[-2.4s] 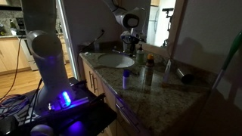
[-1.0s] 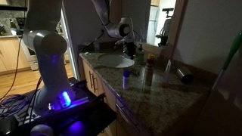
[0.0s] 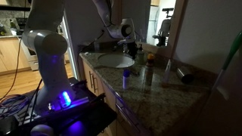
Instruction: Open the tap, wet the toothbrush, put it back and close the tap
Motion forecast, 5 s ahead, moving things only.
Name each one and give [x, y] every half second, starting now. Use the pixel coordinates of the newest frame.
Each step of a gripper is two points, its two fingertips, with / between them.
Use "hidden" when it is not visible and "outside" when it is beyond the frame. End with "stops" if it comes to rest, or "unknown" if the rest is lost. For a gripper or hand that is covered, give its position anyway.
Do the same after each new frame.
green soap dispenser with black pump: [140, 56] [140, 56] [140, 56] [140, 56] [141, 56] [148, 57] [152, 58] [154, 58] [155, 58] stops
gripper: [133, 59]/[134, 58] [133, 59]/[134, 59] [132, 59]/[133, 59] [133, 58]/[134, 58] [135, 59]/[136, 58] [140, 59]/[140, 59] [147, 59]/[148, 59] [147, 68]/[148, 67] [147, 70]/[150, 69] [144, 68]/[150, 66] [137, 58]/[144, 54]

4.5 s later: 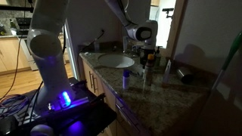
gripper: [144, 68]/[150, 66] [138, 59]/[144, 55] [136, 58]/[142, 54] [130, 45]/[132, 41] [130, 40]/[130, 36] [128, 32]/[127, 28] [128, 38]/[124, 34] [129, 38]/[124, 35] [131, 43]/[126, 40] [131, 44]/[127, 41] [130, 44]/[128, 43]

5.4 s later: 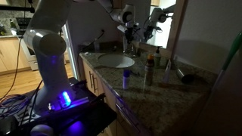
gripper: [129, 44]/[128, 43] [127, 45]/[126, 45] [131, 43]/[127, 41] [136, 37]/[131, 35] [135, 40]/[130, 37] [134, 41]/[129, 38] [133, 43]/[128, 40] [132, 44]/[128, 41] [131, 43]/[129, 43] [130, 44]/[129, 43] [128, 46]/[127, 45]

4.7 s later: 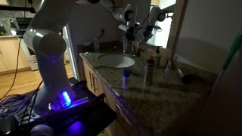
gripper: [130, 44]/[129, 43] [127, 47]/[126, 46] [126, 48]/[124, 47] [128, 49]/[124, 46] [130, 48]/[125, 45] [132, 36]/[125, 35] [130, 20]/[122, 20] [136, 24]/[129, 24] [151, 26]/[146, 23] [156, 31]/[151, 28] [176, 41]/[171, 35]

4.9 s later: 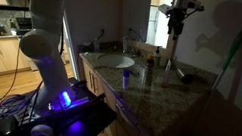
gripper: [174, 40]/[169, 35] [177, 43]/[172, 36] [186, 56]/[181, 47] [193, 65]/[190, 54] [186, 74]/[184, 63] [190, 77]/[187, 65] [188, 80]/[186, 68] [190, 80]/[189, 68] [189, 79]/[188, 67] [187, 76]/[186, 66] [187, 73]/[187, 68]

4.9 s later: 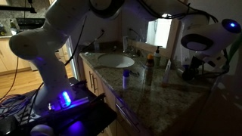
metal cup: [185, 74] [187, 69] [186, 62] [180, 55] [179, 57] [175, 61] [171, 67] [171, 69] stops
gripper: [187, 74]/[187, 68] [189, 70]/[188, 69] [182, 56]/[181, 55] [176, 53]/[175, 53] [174, 55]/[173, 55] [169, 59]/[168, 59] [166, 64]/[165, 64] [167, 66]/[164, 65] [176, 58]/[166, 55] [178, 45]/[164, 44] [175, 44]/[161, 44]

